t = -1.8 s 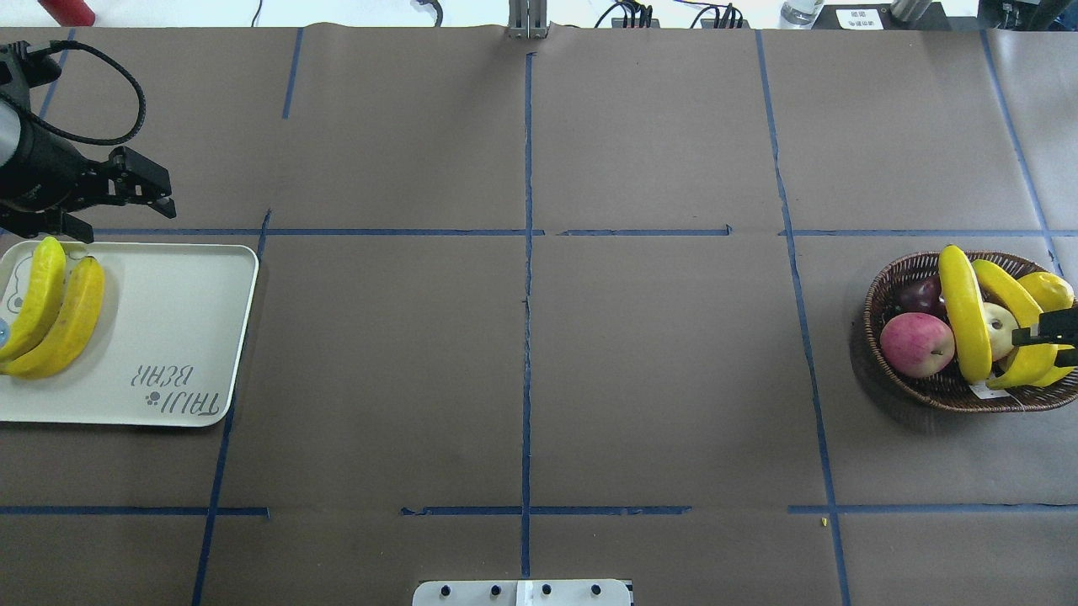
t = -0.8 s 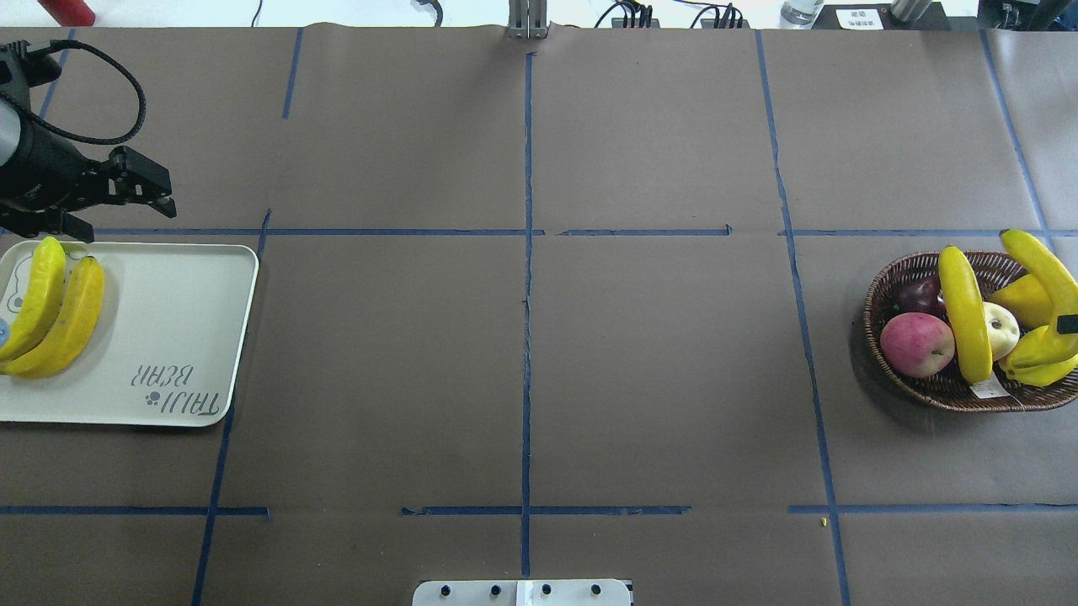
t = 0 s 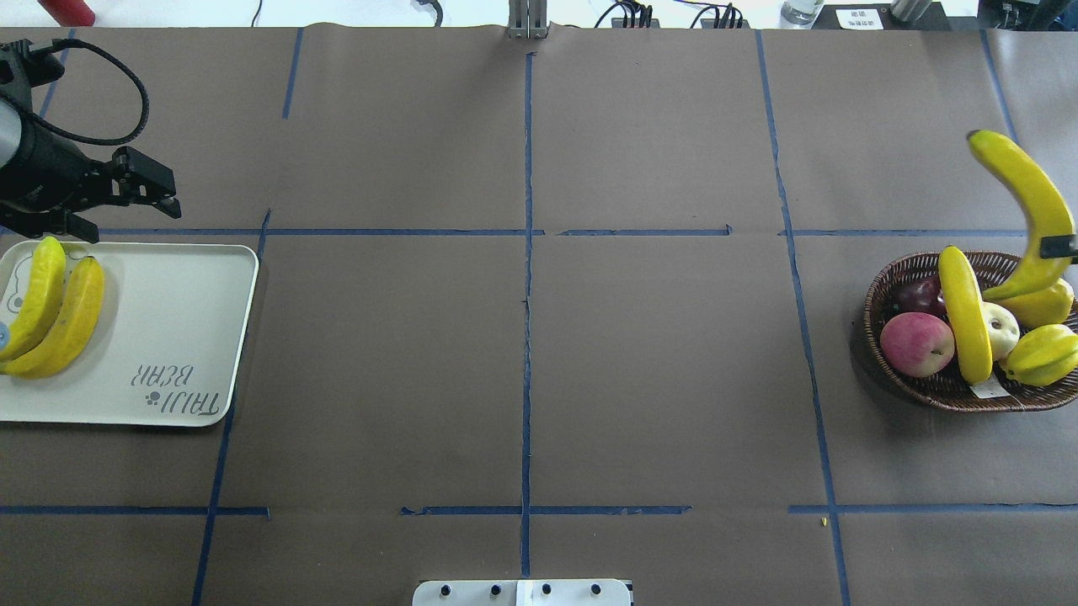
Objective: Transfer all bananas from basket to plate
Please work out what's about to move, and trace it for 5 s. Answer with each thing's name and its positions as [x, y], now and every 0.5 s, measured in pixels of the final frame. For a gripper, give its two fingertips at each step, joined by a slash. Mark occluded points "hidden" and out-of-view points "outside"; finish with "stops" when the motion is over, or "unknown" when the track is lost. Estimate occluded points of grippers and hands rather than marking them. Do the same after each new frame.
slender yellow banana: [1034, 214] [754, 223] [654, 240] [579, 259] [531, 271] [532, 274] [534, 280] [533, 279] [500, 257] [355, 232] [227, 261]
robot's left gripper: [125, 231]/[200, 208] [258, 234]/[330, 201] [345, 240]/[412, 196] [403, 239]/[466, 191] [465, 249]/[526, 200] [493, 255]/[553, 209] [516, 265]/[560, 232] [528, 259]/[550, 243] [493, 230]/[513, 214] [362, 212]/[381, 202] [206, 232]/[228, 226]
robot's right gripper: [950, 233]/[962, 237] [701, 260]/[720, 260] [560, 292]/[586, 291] [529, 308]/[556, 307] [526, 314]/[553, 313] [525, 316]/[551, 315] [524, 316]/[551, 315] [514, 319]/[564, 317] [511, 320]/[579, 316] [531, 324]/[599, 320] [537, 324]/[604, 321]

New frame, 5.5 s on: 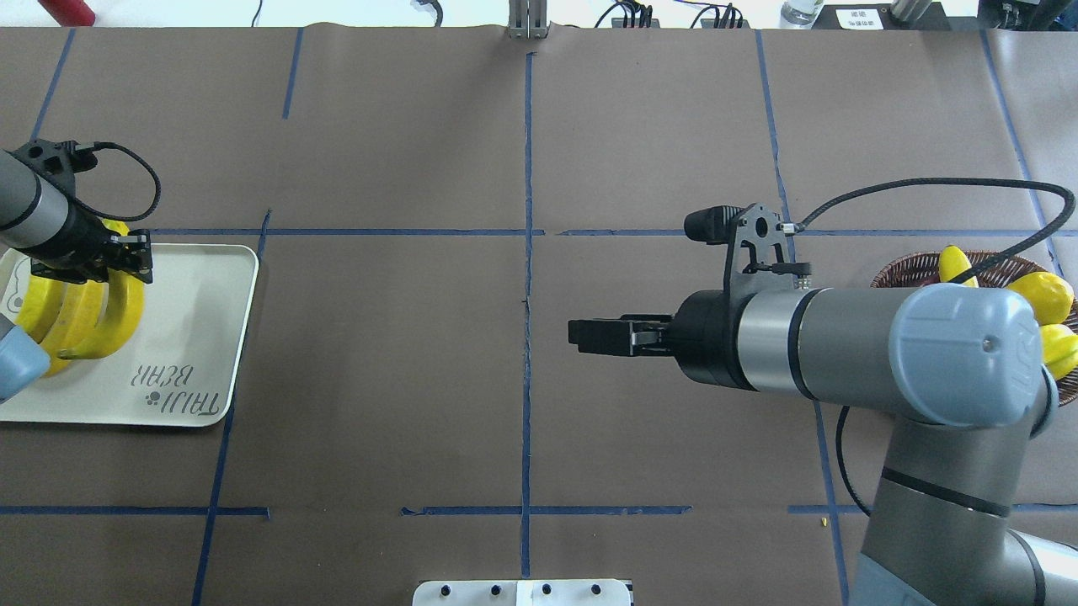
robot's left gripper: [129, 279]/[152, 274] [107, 282]/[132, 277] [84, 276]/[153, 264] [104, 266]/[174, 251] [143, 279]/[214, 258] [166, 286]/[236, 265] [173, 285]/[243, 265] stops
robot's right gripper: [568, 330]/[634, 327] [658, 328]/[721, 327] [729, 320]/[793, 322] [836, 333]/[902, 327] [918, 326]/[990, 316] [935, 309]/[1014, 305] [925, 289]/[1003, 286] [932, 293]/[1009, 290] [932, 299]/[1008, 297] [937, 305]/[998, 303] [947, 304]/[983, 303]

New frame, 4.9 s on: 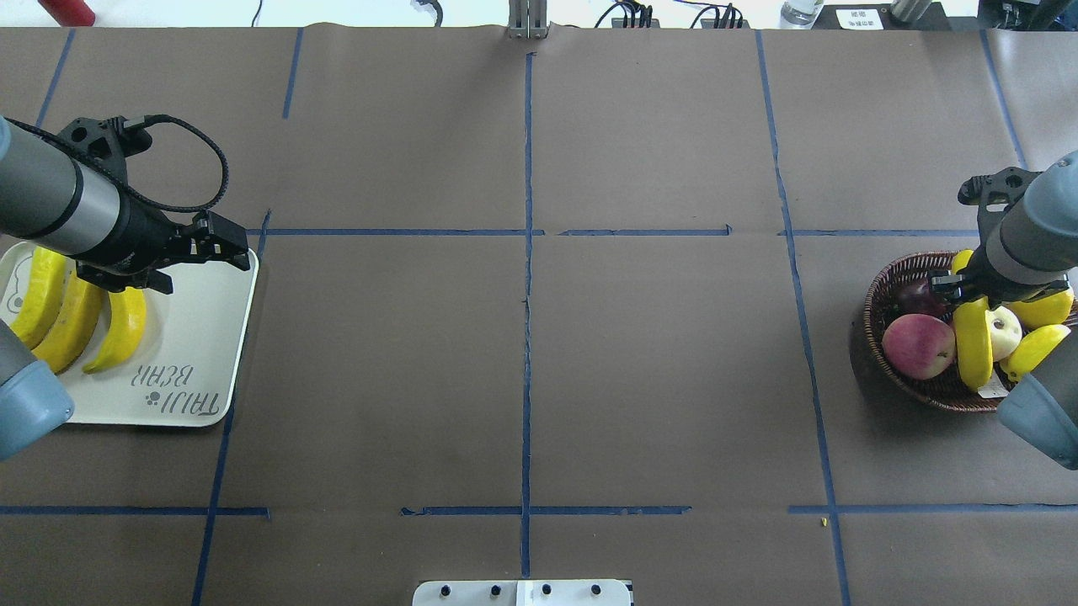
thick yellow banana: [972, 322] [997, 318] [957, 303] [831, 301] [679, 322] [596, 341] [575, 360] [555, 379] [545, 390] stops
robot's left gripper: [174, 284]/[244, 263] [174, 284]/[244, 263] [179, 282]/[249, 261] [256, 273]/[322, 239] [326, 268]/[383, 219] [382, 256]/[432, 196] [445, 299]/[501, 242] [487, 339]/[548, 285] [505, 352]/[564, 302] [526, 357]/[569, 322] [535, 349]/[562, 328]
robot's right gripper: [947, 305]/[983, 304] [972, 300]/[1011, 298] [942, 291]/[977, 286] [806, 251]/[836, 250] [646, 280]/[673, 285] [558, 340]/[586, 342] [528, 370]/[557, 366] [525, 372]/[554, 368] [523, 372]/[553, 368] [524, 372]/[553, 368] [521, 373]/[567, 366]

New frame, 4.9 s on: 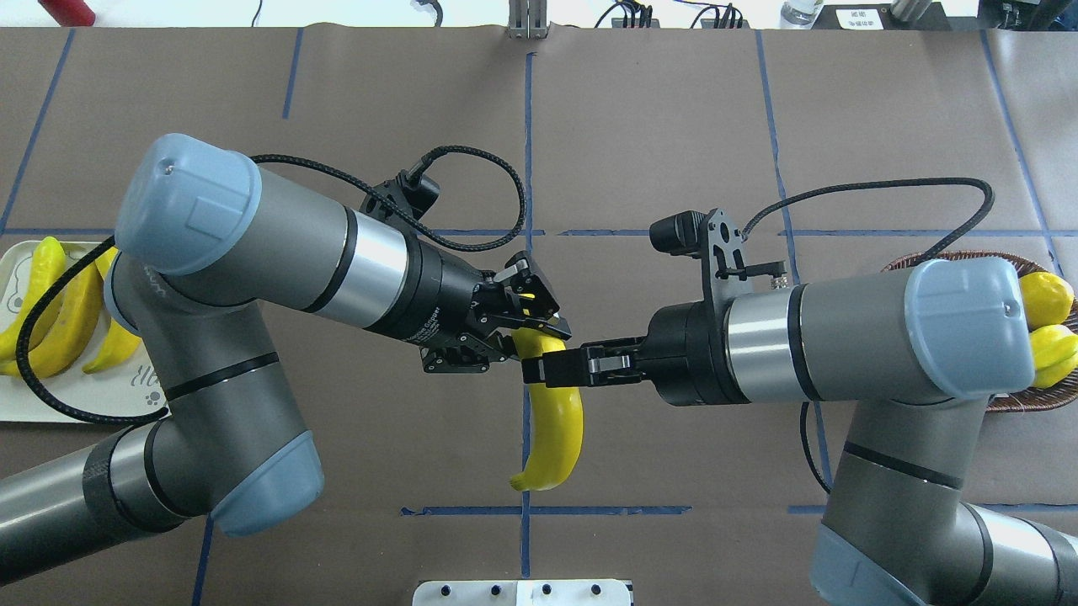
thick yellow banana: [551, 394] [531, 351] [469, 299] [287, 288] [195, 305] [174, 325] stops
robot's left gripper: [536, 352]/[563, 330] [514, 311]/[539, 289] [407, 249]/[429, 230] [253, 235]/[278, 222] [175, 283]/[201, 272] [164, 297]/[190, 287] [149, 292]/[206, 272] [155, 269]/[221, 247] [66, 198]/[141, 193] outside outside
robot's right gripper: [523, 372]/[559, 366] [531, 379]/[590, 370] [614, 395]/[669, 385] [693, 334]/[746, 336] [714, 302]/[767, 309] [716, 301]/[769, 309] [717, 299]/[770, 307] [782, 262]/[841, 270] [903, 239]/[969, 219] [1076, 207]/outside outside

